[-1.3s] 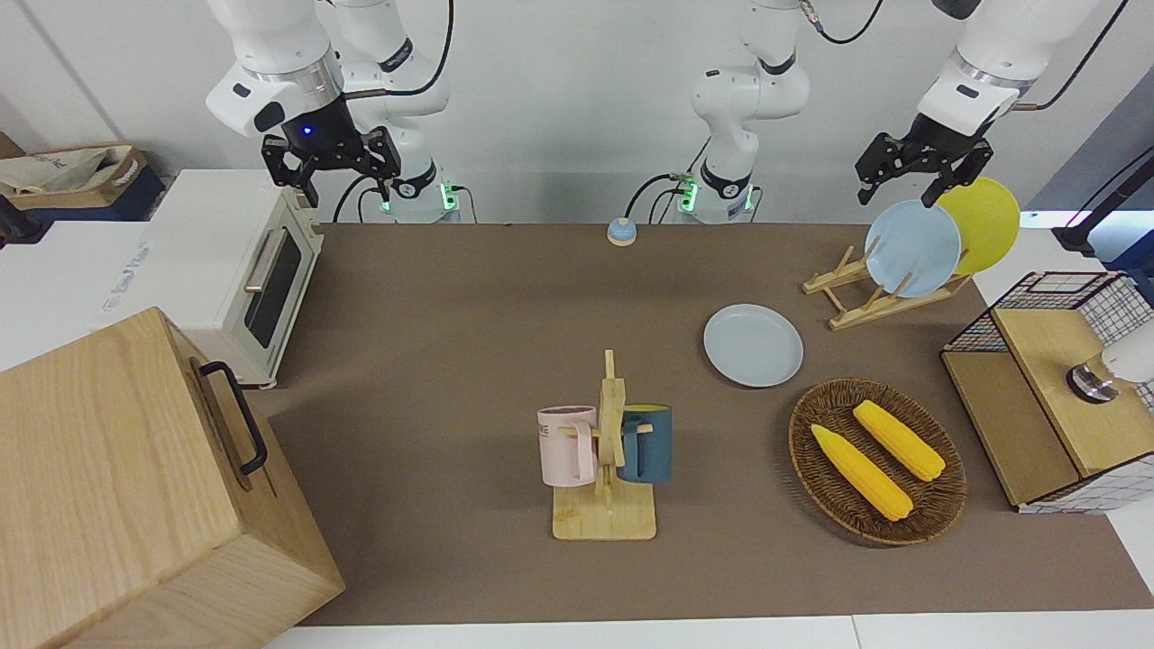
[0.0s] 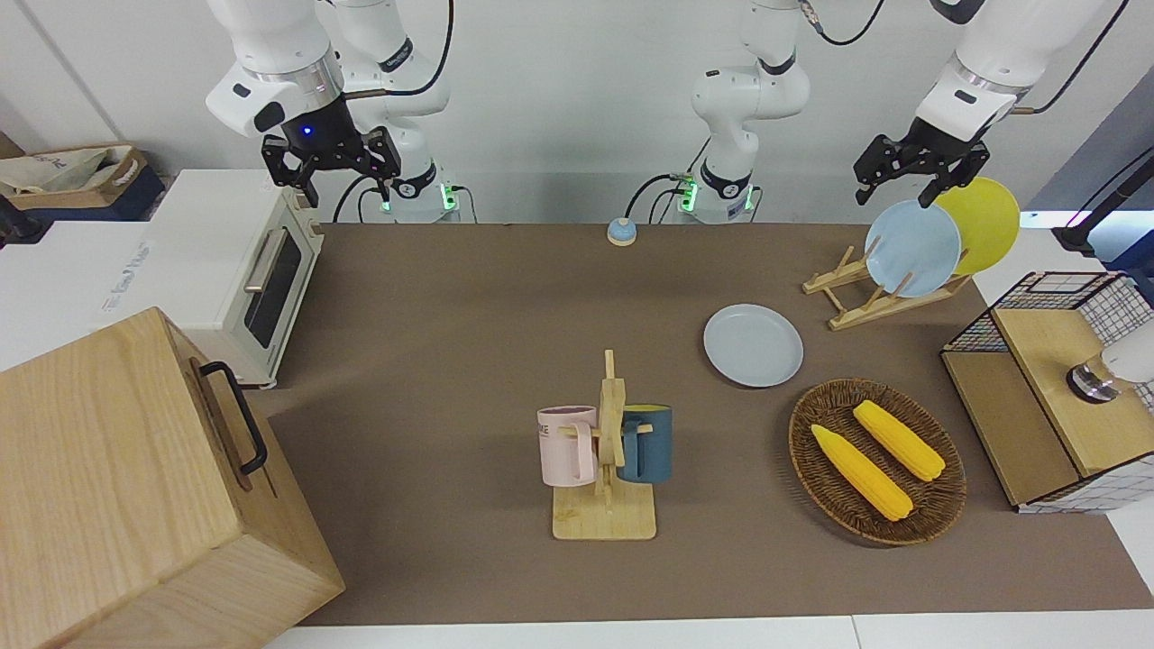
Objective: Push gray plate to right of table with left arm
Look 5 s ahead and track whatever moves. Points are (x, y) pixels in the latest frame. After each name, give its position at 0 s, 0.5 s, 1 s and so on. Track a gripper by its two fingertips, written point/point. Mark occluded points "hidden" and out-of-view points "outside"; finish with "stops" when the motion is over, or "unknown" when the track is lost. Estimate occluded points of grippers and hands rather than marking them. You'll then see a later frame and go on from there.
gray plate: (754, 344) (754, 344) (754, 344) (754, 344) (754, 344) (754, 344) (752, 343) (749, 340) (720, 339) (673, 339) (622, 340)
right gripper: (860, 204)/(923, 207) (838, 256)/(896, 259) (814, 297)/(868, 300) (793, 318)/(842, 321) (780, 329)/(826, 332) (775, 336)/(817, 338) (786, 340)/(796, 340) (787, 341)/(792, 341) (759, 341)/(765, 341) (712, 341)/(718, 341) (663, 342)/(668, 342)

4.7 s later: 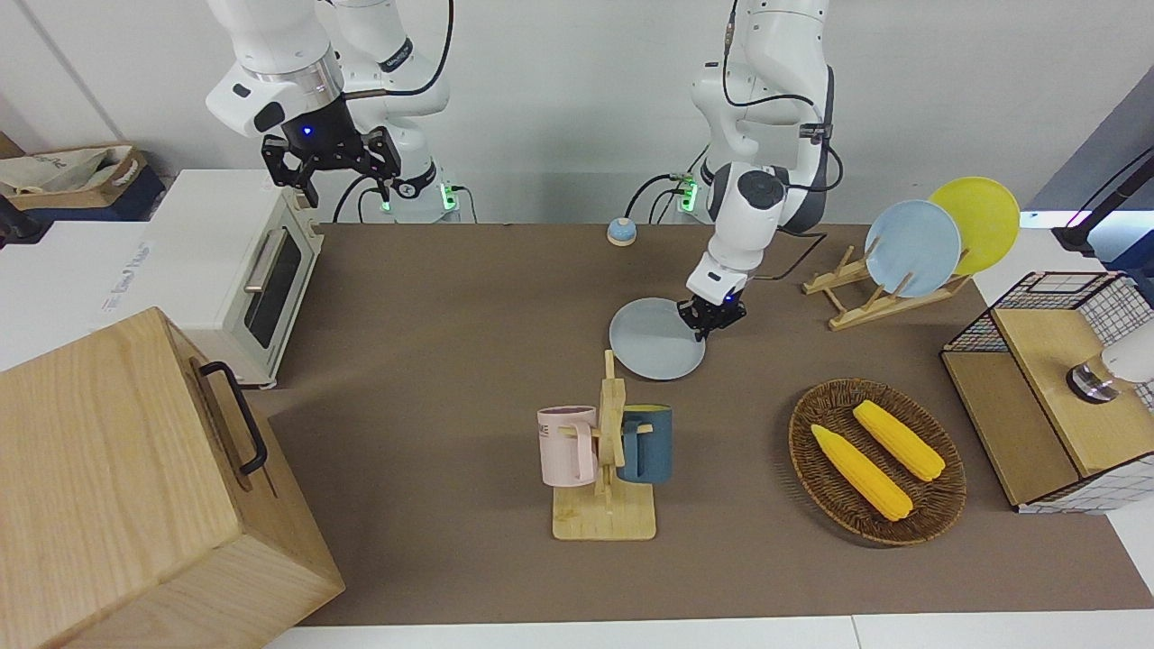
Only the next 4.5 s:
gray plate: (656, 339) (605, 340) (552, 341) (505, 339) (472, 335) stops
right gripper: (696, 341)/(701, 341) (646, 342)/(652, 342) (593, 340)/(599, 340) (546, 336)/(552, 336) (514, 332)/(519, 332) (506, 329)/(533, 329) (524, 322)/(567, 322) (581, 306)/(633, 308) (655, 283)/(713, 285) (735, 257)/(793, 260)

